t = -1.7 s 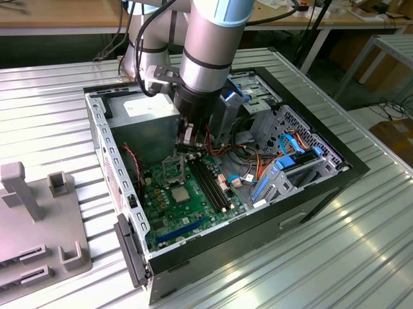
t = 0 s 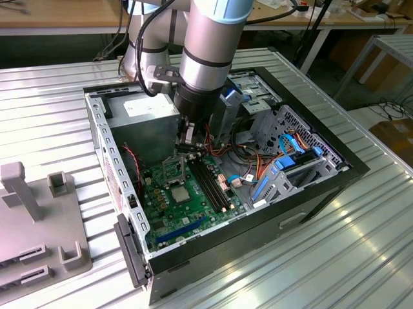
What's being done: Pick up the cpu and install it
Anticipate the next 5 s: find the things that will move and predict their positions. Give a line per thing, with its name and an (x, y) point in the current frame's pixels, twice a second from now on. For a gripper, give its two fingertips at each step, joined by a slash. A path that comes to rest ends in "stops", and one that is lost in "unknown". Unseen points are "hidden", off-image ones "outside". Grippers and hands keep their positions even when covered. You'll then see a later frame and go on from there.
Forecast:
gripper: (183, 150)/(183, 152) (183, 150)/(183, 152) (183, 150)/(183, 152) (183, 151)/(183, 153) (183, 152)/(183, 154) (183, 152)/(183, 154) (183, 152)/(183, 154) (183, 152)/(183, 154) (184, 153)/(184, 154) (186, 156)/(186, 158) (187, 158)/(187, 160)

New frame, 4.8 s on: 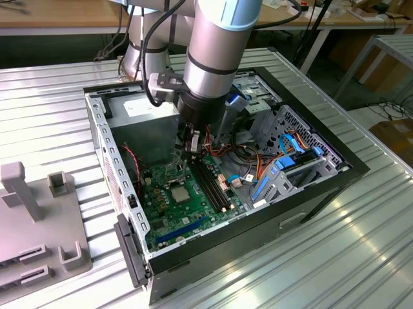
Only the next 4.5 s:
metal CPU socket retention bracket: (175, 174) (176, 177) (177, 182) (179, 192) stops

